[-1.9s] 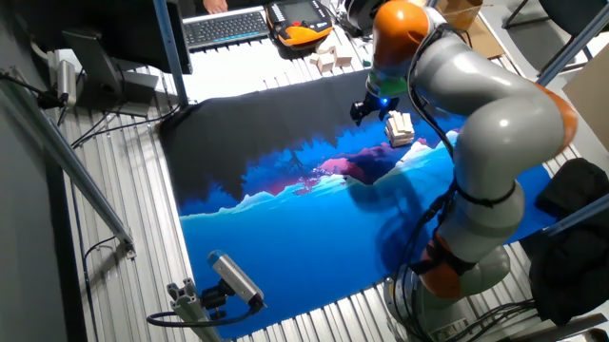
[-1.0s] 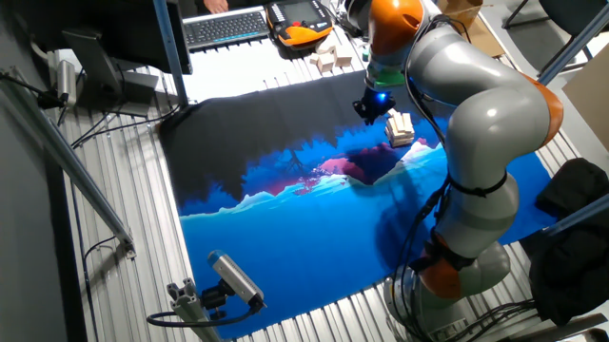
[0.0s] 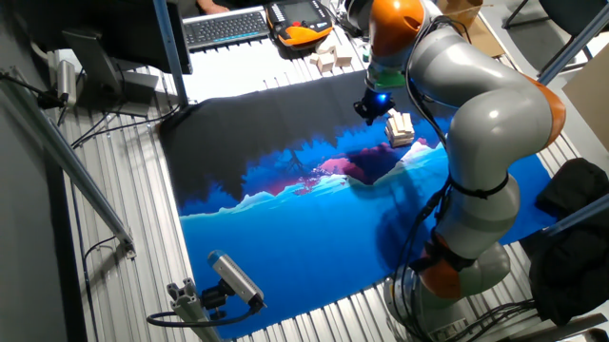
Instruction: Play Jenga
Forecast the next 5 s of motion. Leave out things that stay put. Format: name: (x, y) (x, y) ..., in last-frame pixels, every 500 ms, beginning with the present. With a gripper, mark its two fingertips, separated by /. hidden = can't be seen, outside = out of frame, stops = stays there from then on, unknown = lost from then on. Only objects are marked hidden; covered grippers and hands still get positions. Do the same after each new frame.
gripper: (369, 123)/(369, 123) (369, 123)/(369, 123) (369, 123)/(369, 123) (369, 123)/(369, 123) (369, 122)/(369, 122) (370, 118)/(378, 116) (380, 110)/(387, 107) (391, 104)/(395, 102) (393, 103)/(393, 103) (392, 104)/(395, 102) (393, 100)/(400, 97)

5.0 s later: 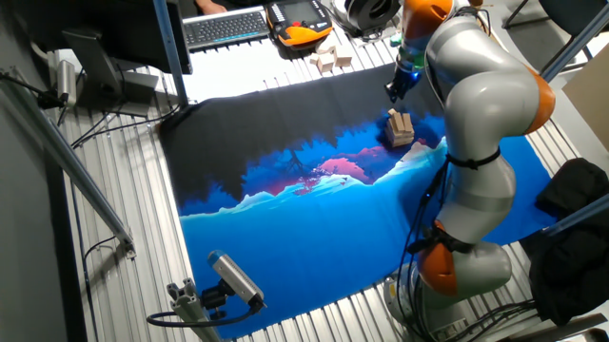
gripper: (393, 100)/(400, 97) (394, 97)/(400, 95) (395, 98)/(401, 95) (395, 99)/(401, 96) (397, 98)/(399, 97) (395, 99)/(402, 97) (395, 99)/(402, 96) (392, 99)/(399, 97) (388, 102)/(396, 98) (385, 107)/(396, 102) (386, 111)/(396, 105)

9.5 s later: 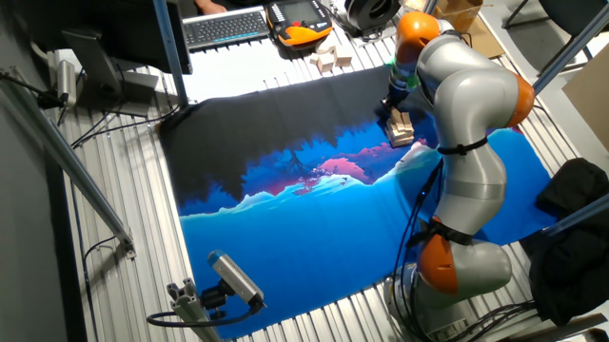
gripper: (388, 109)/(393, 106) (389, 108)/(393, 105) (389, 107)/(394, 104) (389, 103)/(394, 100) (389, 101)/(396, 98) (394, 95)/(401, 93) (397, 95)/(400, 94) (399, 96)/(399, 96) (399, 99)/(399, 99) stops

